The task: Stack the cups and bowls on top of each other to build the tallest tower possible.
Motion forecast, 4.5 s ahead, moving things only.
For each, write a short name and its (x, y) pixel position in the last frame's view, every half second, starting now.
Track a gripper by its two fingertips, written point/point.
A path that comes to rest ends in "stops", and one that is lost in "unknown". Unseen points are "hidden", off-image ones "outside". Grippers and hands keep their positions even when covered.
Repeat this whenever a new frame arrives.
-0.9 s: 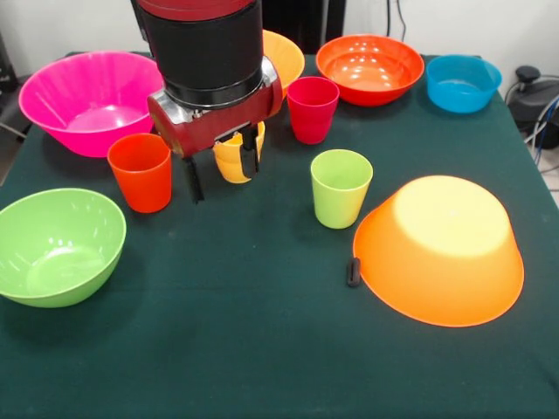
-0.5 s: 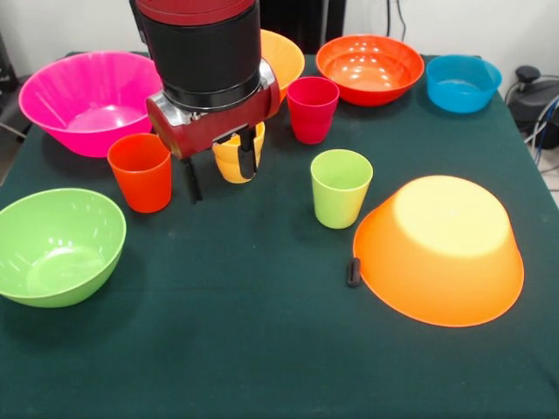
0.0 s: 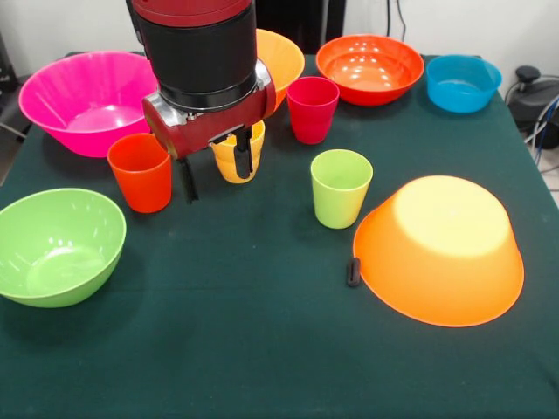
gripper: (245, 176)/(209, 194) (243, 171)/(206, 189) (246, 136)/(207, 154) outside/(241, 9) outside outside outside outside outside outside

